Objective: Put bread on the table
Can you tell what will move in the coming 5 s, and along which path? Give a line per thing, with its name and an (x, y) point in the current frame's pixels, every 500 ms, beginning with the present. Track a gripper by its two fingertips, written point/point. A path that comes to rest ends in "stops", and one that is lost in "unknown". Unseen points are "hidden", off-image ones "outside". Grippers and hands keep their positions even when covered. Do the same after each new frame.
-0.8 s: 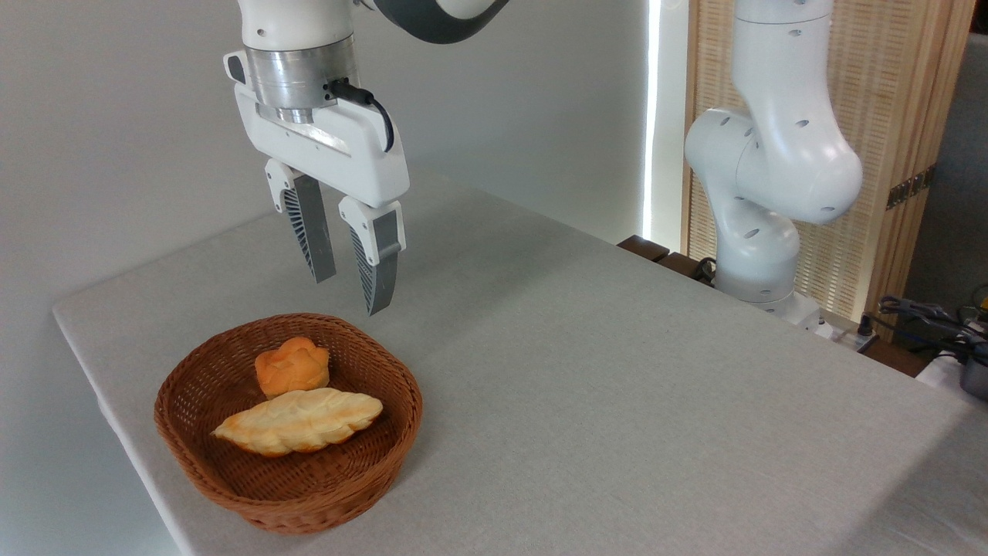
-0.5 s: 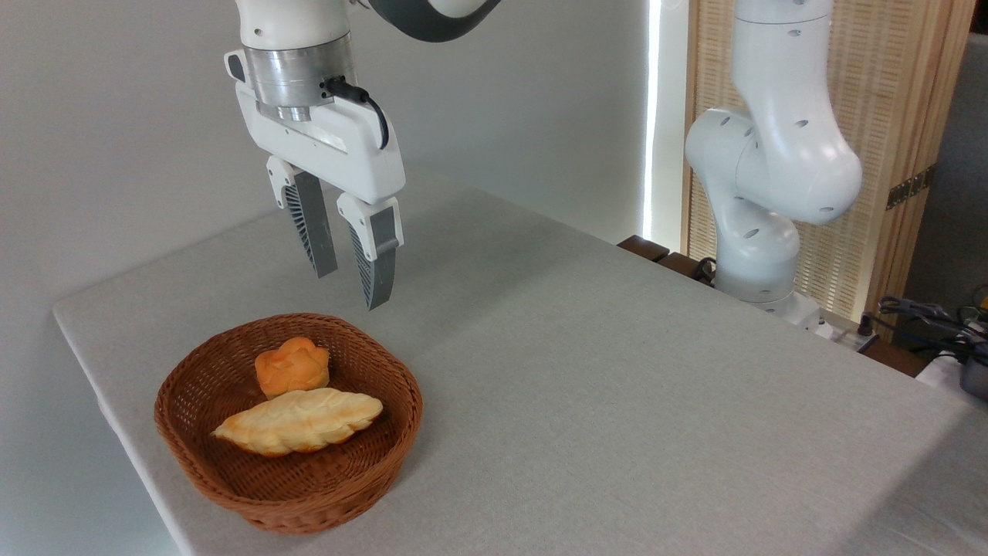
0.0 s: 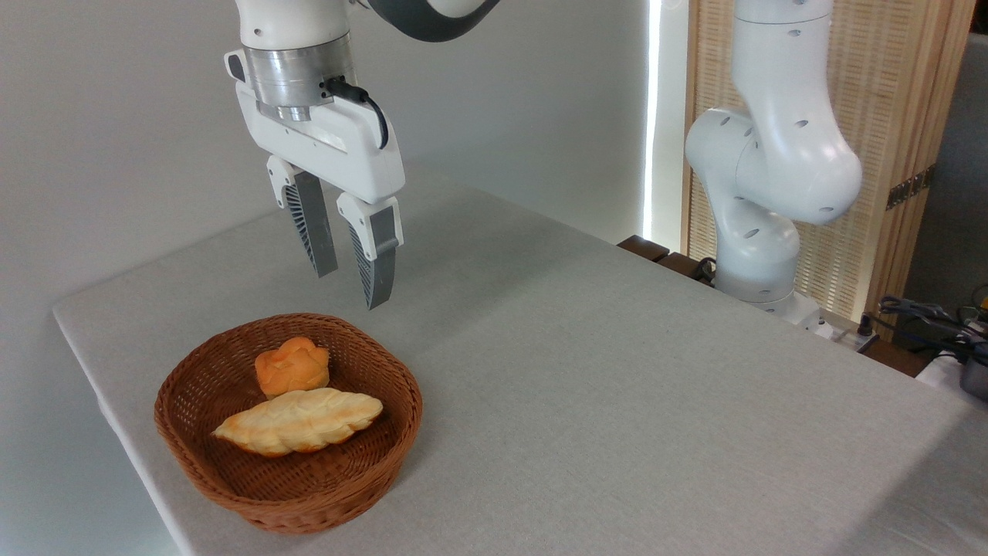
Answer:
robot gripper: (327, 273)/(378, 306) (326, 270)/(377, 303) (326, 270)/(377, 303) (326, 271)/(377, 303) (326, 272)/(377, 304) (327, 273)/(377, 305) (323, 271)/(369, 303) (289, 295)/(331, 331) (271, 329)/(309, 366) (277, 344)/(310, 380) (282, 350)/(312, 385)

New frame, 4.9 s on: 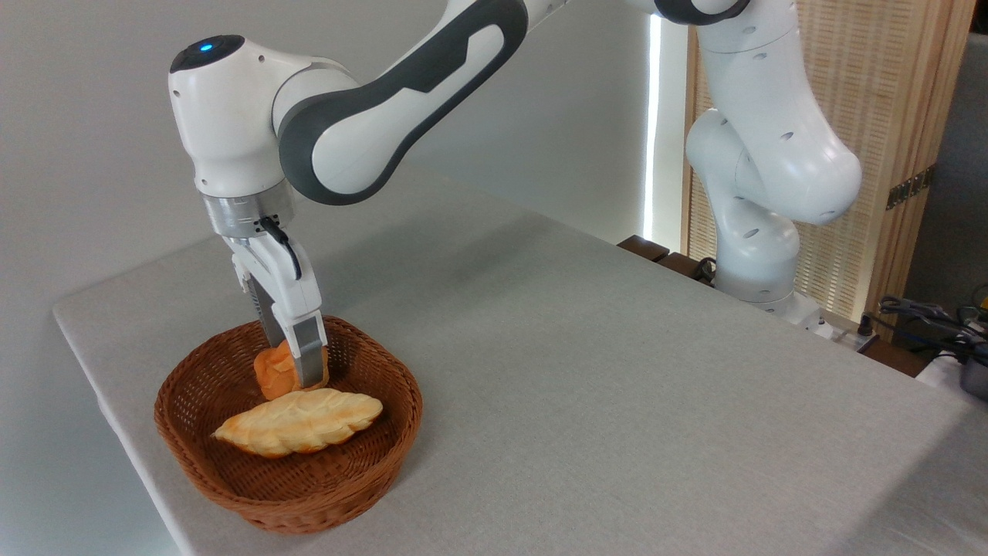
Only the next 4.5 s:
round orange bread roll: (290, 371) (293, 373) (295, 376) (306, 354) (323, 317) (346, 289) (392, 295) (401, 305) (410, 315) (417, 323)
robot gripper: (281, 349)/(312, 385) (284, 356)/(312, 388) (287, 363)/(312, 391) (298, 343)/(321, 368) (312, 304)/(337, 327) (334, 275)/(358, 297) (381, 284)/(406, 306) (360, 276)/(390, 301) (339, 269)/(374, 297) (323, 263)/(361, 293)

